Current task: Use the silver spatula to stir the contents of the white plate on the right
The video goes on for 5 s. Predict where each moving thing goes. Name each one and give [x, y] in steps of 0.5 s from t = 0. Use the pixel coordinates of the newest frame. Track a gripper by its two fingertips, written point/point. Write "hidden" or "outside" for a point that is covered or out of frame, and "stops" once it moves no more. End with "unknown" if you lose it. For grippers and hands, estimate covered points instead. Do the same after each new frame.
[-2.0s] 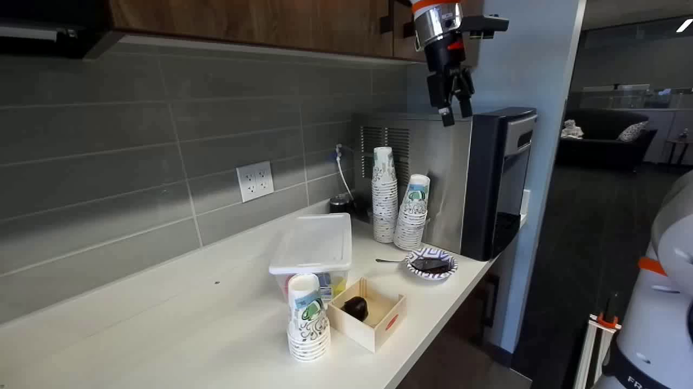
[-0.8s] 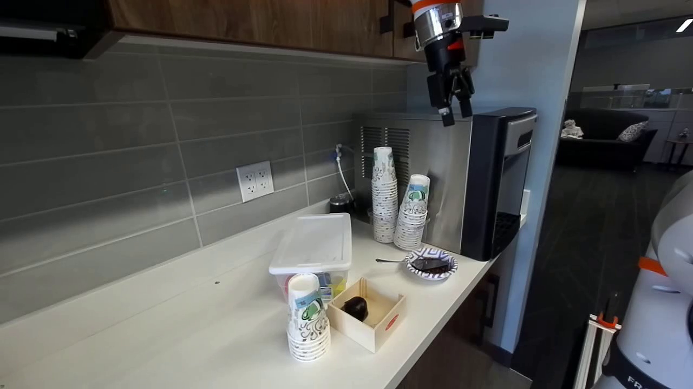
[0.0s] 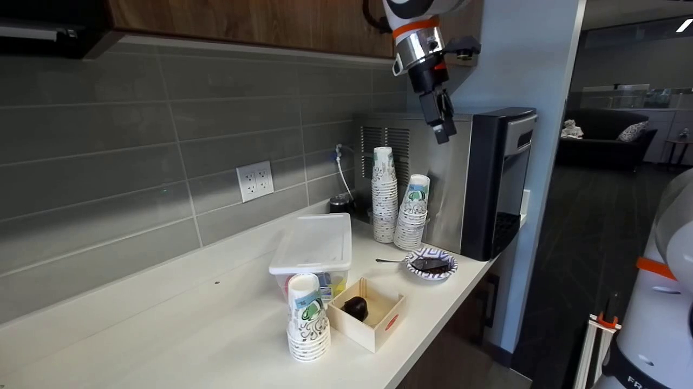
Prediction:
gripper: [453, 135]/[446, 142] [425, 170]/[430, 176] [402, 203]/[414, 214] [396, 234]/[411, 245] [398, 254]/[413, 265] [390, 260]/[405, 271] [383, 262]/[397, 272] [383, 268]/[390, 272] [387, 268]/[388, 269] [389, 269]/[389, 269] [388, 263]/[389, 263]

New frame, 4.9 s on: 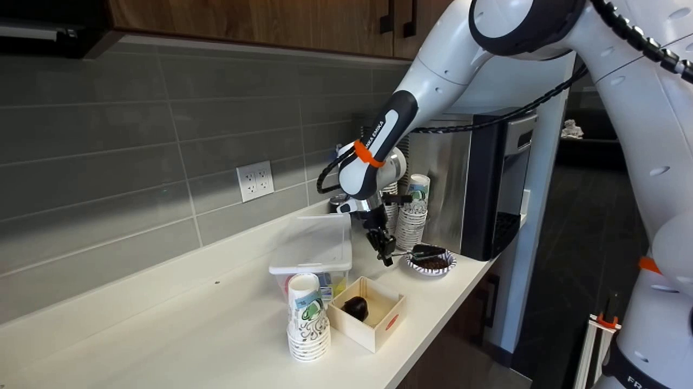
silver spatula with black blade: [415, 253] [412, 253] [410, 254] [411, 256] [423, 258] [430, 258] [423, 256] stops
gripper: [389, 264]/[389, 265] [388, 260]/[389, 260] [392, 260]/[393, 261] [399, 265]/[400, 265] [418, 269]/[419, 269] [420, 265]/[421, 265] [408, 263]/[409, 263] [400, 265]/[401, 265] [409, 272]/[411, 271] [430, 270]/[431, 269] [427, 264]/[428, 264]

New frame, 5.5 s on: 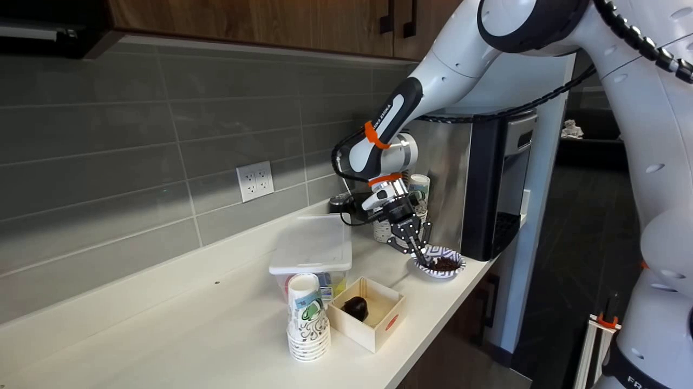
silver spatula with black blade: [427, 261] [430, 260] [434, 254] [434, 253] [429, 254] [417, 254] [416, 252] [418, 250] [418, 249] [415, 253] [411, 259]
white patterned paper plate: [440, 263] [438, 263] [437, 263] [437, 263] [434, 263] [420, 263] stops
gripper: [424, 264]/[425, 264] [430, 264]/[431, 264] [445, 256]/[447, 256] [440, 254]/[441, 254] [434, 257]/[435, 257] [421, 255]/[423, 255] [413, 258]/[415, 257] [427, 253]/[428, 252] [428, 248]/[429, 247] [420, 253]/[422, 253] [413, 257]/[414, 256]

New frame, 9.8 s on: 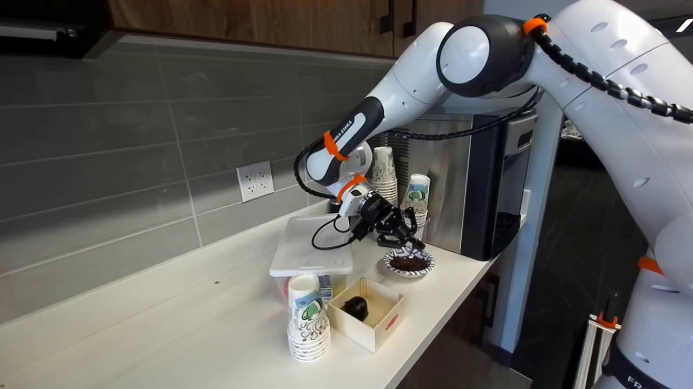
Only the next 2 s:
silver spatula with black blade: [413, 252] [412, 252] [411, 252] [413, 261] [416, 268]
gripper: [423, 249]/[424, 248] [419, 247]/[420, 247] [415, 248]/[418, 245] [407, 254]/[424, 237] [401, 255]/[425, 231]

